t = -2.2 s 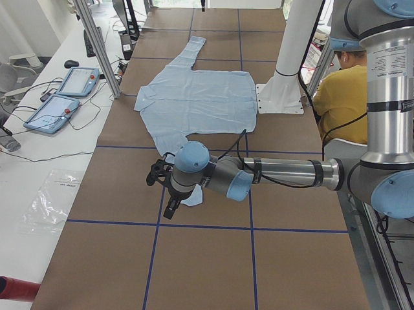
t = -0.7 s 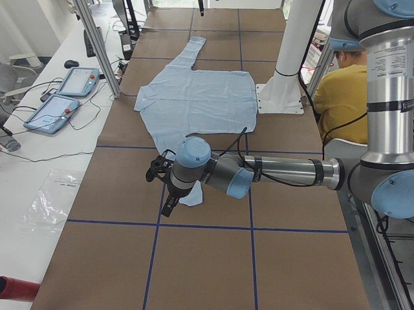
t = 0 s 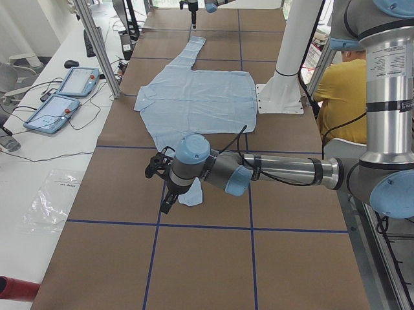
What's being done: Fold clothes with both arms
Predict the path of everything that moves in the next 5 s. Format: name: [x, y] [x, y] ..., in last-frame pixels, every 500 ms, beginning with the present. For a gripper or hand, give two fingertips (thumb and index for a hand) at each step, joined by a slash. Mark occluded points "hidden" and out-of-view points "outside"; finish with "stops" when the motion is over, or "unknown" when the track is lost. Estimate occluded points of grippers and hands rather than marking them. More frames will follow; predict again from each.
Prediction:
robot's left gripper: [166, 209]/[178, 189] [166, 208]/[178, 188] [165, 208]/[177, 188] [165, 208]/[177, 188] [165, 207]/[177, 188] [165, 207]/[177, 187] [165, 206]/[177, 187] [164, 203]/[176, 184] [164, 201]/[177, 182] stops
robot's right gripper: [195, 28]/[195, 23] [194, 34]/[195, 29] [194, 36]/[195, 31] [192, 38]/[193, 33] [192, 38]/[193, 34] [193, 39]/[194, 35] [193, 37]/[193, 37] [189, 38]/[189, 38] [185, 58]/[185, 58] [170, 79]/[170, 79] [174, 94]/[174, 94]

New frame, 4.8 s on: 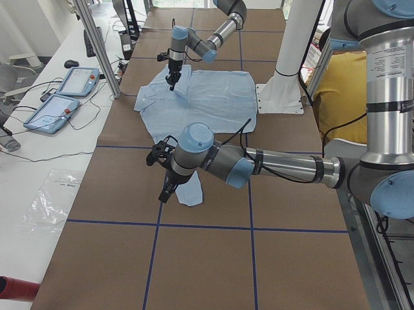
robot's left gripper: [164, 199]/[177, 180] [165, 198]/[178, 179] [168, 199]/[180, 180] [169, 199]/[178, 181] [173, 209]/[180, 191] [179, 210]/[184, 194] [184, 207]/[188, 195] [187, 204]/[190, 196] [189, 182]/[189, 182] [184, 136]/[184, 136] [190, 97]/[190, 97]
robot's right gripper: [171, 89]/[171, 89] [176, 98]/[176, 98] [176, 100]/[176, 100] [171, 101]/[177, 98] [168, 95]/[177, 91] [168, 86]/[177, 84] [169, 84]/[178, 82] [169, 84]/[178, 82] [168, 81]/[177, 79] [167, 66]/[176, 65] [166, 54]/[175, 52]

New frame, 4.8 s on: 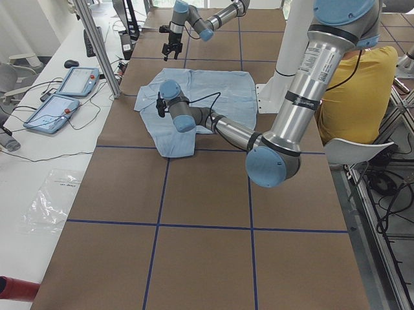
robot's left gripper: [188, 110]/[188, 110] [190, 83]/[190, 83] [189, 73]/[189, 73] [193, 75]/[191, 68] [199, 81]/[196, 70] [201, 89]/[198, 77] stops
robot's right gripper: [166, 59]/[175, 58] [168, 50]/[176, 47] [172, 48]/[179, 45] [174, 49]/[182, 46] [195, 62]/[201, 59] [232, 72]/[237, 66] [247, 76]/[251, 68] [242, 75]/[245, 68] [242, 76]/[245, 70] [243, 75]/[245, 71] [244, 73]/[244, 73]

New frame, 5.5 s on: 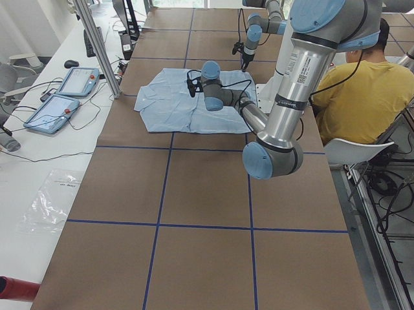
robot's left gripper: [210, 103]/[206, 91] [228, 113]/[225, 104] [238, 126]/[235, 117] [245, 133]/[241, 125] [250, 134]/[246, 126] [250, 133]/[247, 128] [251, 133]/[248, 127] [253, 133]/[250, 128] [252, 130]/[252, 130] [254, 122]/[254, 122] [249, 109]/[249, 109]
robot's right gripper: [244, 71]/[244, 71] [244, 70]/[244, 70] [244, 70]/[244, 70] [244, 70]/[244, 70] [244, 70]/[244, 70] [244, 70]/[244, 70] [244, 70]/[244, 70] [244, 70]/[244, 70] [244, 70]/[244, 70] [244, 67]/[244, 67] [240, 60]/[240, 60]

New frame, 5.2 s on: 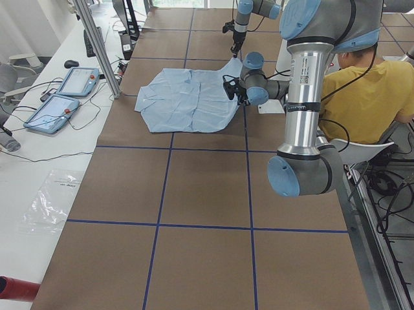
light blue long-sleeved shirt: [191, 100] [185, 101] [179, 101] [173, 101] stops
robot's left gripper: [239, 104]/[239, 104] [205, 104]/[205, 104] [174, 108]/[174, 108] [153, 120]/[153, 120] [150, 129]/[150, 129] [150, 129]/[150, 129] [150, 129]/[150, 127] [151, 126]/[150, 120] stops
robot's right gripper: [235, 57]/[235, 57] [216, 53]/[216, 53] [191, 54]/[191, 54] [170, 61]/[170, 61] [167, 65]/[167, 65] [167, 66]/[167, 66] [167, 68]/[171, 65] [177, 65]/[185, 59] [189, 68]/[198, 64] [193, 68]/[202, 66] [195, 70]/[203, 68]

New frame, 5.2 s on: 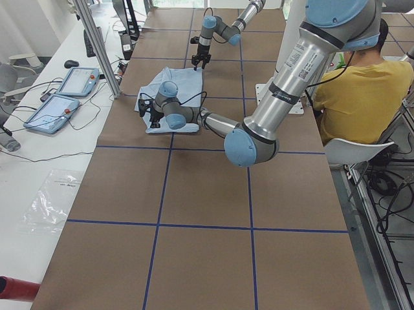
light blue long-sleeved shirt: [173, 101] [180, 96] [190, 91] [207, 86] [221, 82] [221, 82] [221, 82] [221, 82] [219, 84] [212, 89] [208, 92]
person's right hand: outside outside outside outside outside [384, 131]/[385, 135] [382, 141]/[383, 145] [379, 153]/[381, 157] [376, 161]/[379, 165] stops
robot's left gripper: [152, 127]/[151, 122] [152, 128]/[151, 122] [152, 126]/[152, 120] [159, 119]/[159, 114] [179, 110]/[177, 103] [205, 107]/[202, 100] [215, 112]/[211, 104] [215, 113]/[211, 106] [211, 110]/[211, 110] [184, 108]/[184, 108] [151, 106]/[151, 106]
robot's right gripper: [196, 70]/[202, 69] [202, 68]/[202, 68] [228, 60]/[228, 60] [259, 57]/[259, 57] [263, 58]/[268, 52] [236, 56]/[246, 51] [207, 50]/[218, 49] [202, 48]/[214, 47] [202, 48]/[213, 47] [203, 50]/[214, 50] [203, 53]/[213, 52]

